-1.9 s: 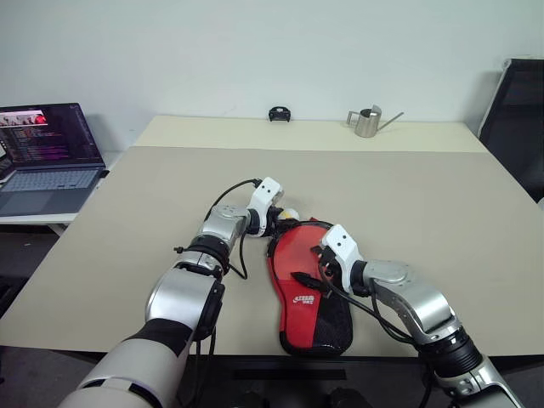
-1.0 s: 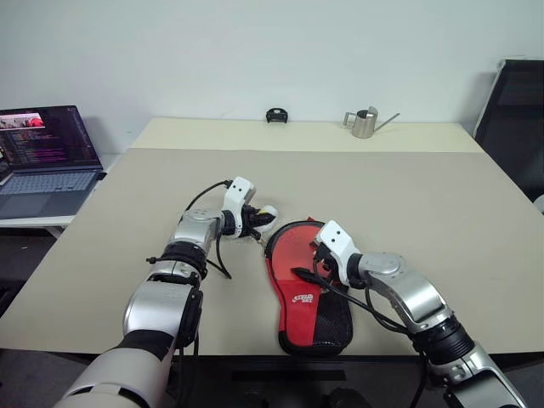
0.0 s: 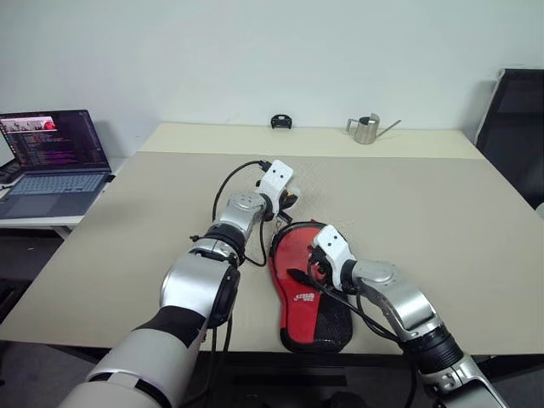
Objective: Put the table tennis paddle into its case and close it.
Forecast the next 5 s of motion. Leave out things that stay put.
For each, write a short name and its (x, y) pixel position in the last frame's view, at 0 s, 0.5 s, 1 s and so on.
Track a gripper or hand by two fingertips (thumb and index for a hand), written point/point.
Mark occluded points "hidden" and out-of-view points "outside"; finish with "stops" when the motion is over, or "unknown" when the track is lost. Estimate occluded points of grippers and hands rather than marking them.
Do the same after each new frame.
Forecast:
white plush zipper charm: (290, 196) (311, 192) hidden hidden hidden hidden hidden hidden (299, 209) stops
white VR controller: hidden (24, 141) (54, 138) (81, 143) (97, 156) (85, 176) (58, 173) hidden hidden hidden hidden
left gripper: (298, 197)/(290, 192) (318, 195)/(309, 189) (305, 187)/(298, 182) (307, 185)/(300, 180) (321, 186)/(315, 181) (324, 204)/(316, 197) (315, 210)/(299, 189) (300, 205)/(284, 186) (285, 214)/(270, 194) (299, 228)/(284, 207) (308, 247)/(295, 222)
right gripper: (286, 271)/(308, 247) (291, 273)/(312, 254) (289, 274)/(311, 260) (289, 278)/(310, 265) (289, 283)/(311, 270) (287, 286)/(308, 274) (293, 287)/(315, 273) (315, 294)/(337, 277) (328, 303)/(351, 282) (342, 293)/(364, 268) (354, 256)/(376, 233)
human hand: outside (26, 99)/(59, 141) (60, 101)/(70, 147) (90, 108)/(85, 156) (111, 121)/(98, 169) (105, 146)/(85, 187) (76, 141)/(61, 188) outside outside outside outside

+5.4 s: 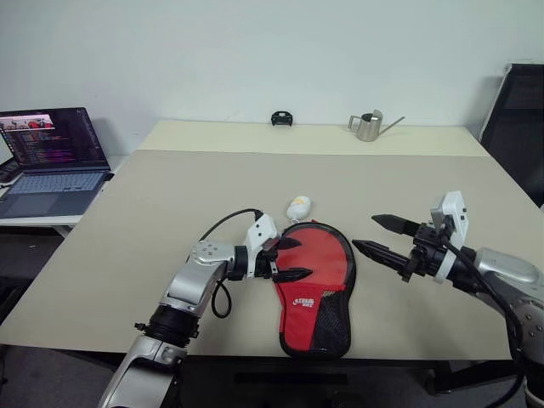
red and black paddle case: (314, 288) (313, 288) (313, 288) (311, 289) (311, 289) (316, 287) (318, 286) (325, 288) (333, 292) (342, 296) (342, 295)
white plush zipper charm: (298, 208) (297, 207) (298, 207) (297, 214) hidden (310, 204) (339, 193) (383, 226) (397, 280) (410, 335) (392, 352)
left gripper: (313, 271)/(302, 244) (318, 278)/(305, 251) (317, 280)/(303, 252) (311, 280)/(295, 254) (309, 281)/(293, 254) (322, 279)/(308, 251) (325, 280)/(312, 251) (329, 281)/(317, 252) (337, 286)/(326, 255) (344, 290)/(335, 258) (345, 290)/(336, 258)
right gripper: (352, 241)/(371, 218) (312, 200)/(333, 186) (285, 204)/(302, 195) (280, 213)/(293, 205) (287, 221)/(295, 213) (299, 211)/(307, 204) (330, 191)/(337, 186) (375, 227)/(382, 220) (388, 281)/(397, 273) (401, 336)/(411, 326) (386, 353)/(396, 343)

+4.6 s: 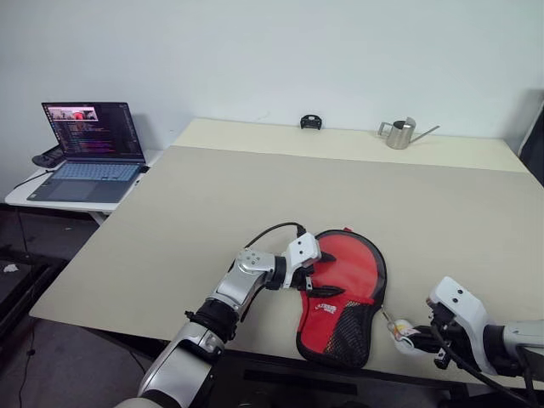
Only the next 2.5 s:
red and black paddle case: (343, 296) (342, 295) (341, 295) (342, 295) (342, 296) (327, 293)
white plush zipper charm: (407, 337) (388, 355) (369, 374) (353, 398) (342, 384) (327, 389)
left gripper: (345, 291)/(336, 258) (345, 289)/(335, 258) (344, 288)/(335, 258) (345, 287)/(336, 258) (346, 287)/(336, 258) (289, 259)/(275, 235)
right gripper: (400, 338)/(411, 328) (382, 357)/(393, 347) (365, 375)/(375, 365) (351, 391)/(359, 361) (361, 331)/(378, 300) (374, 247)/(394, 228)

